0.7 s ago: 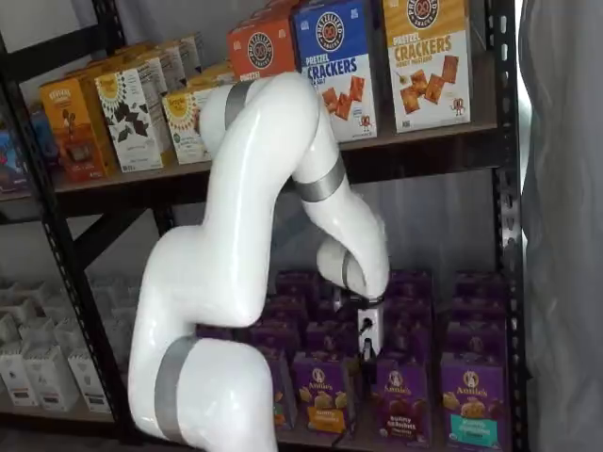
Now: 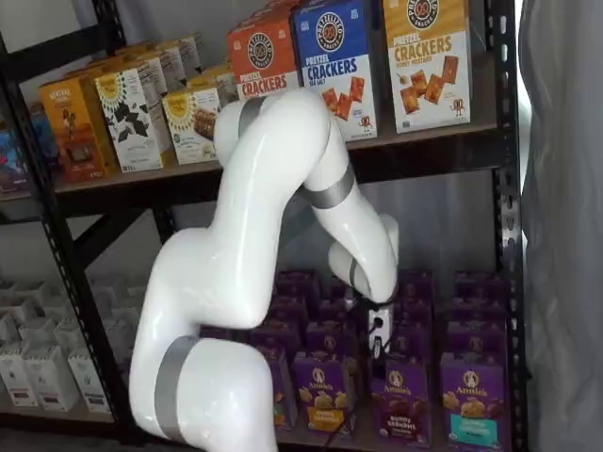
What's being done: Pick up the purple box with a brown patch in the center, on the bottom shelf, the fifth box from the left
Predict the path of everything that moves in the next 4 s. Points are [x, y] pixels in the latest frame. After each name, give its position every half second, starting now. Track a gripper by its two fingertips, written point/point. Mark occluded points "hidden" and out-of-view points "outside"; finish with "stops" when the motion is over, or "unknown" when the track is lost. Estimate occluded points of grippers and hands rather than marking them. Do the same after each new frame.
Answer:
gripper: [379, 375]/[383, 342] [389, 380]/[392, 348] [389, 388]/[392, 357] [390, 397]/[393, 367] [390, 393]/[392, 370] [388, 391]/[390, 374] [388, 391]/[389, 377] [386, 389]/[387, 378] [379, 393]/[381, 382]

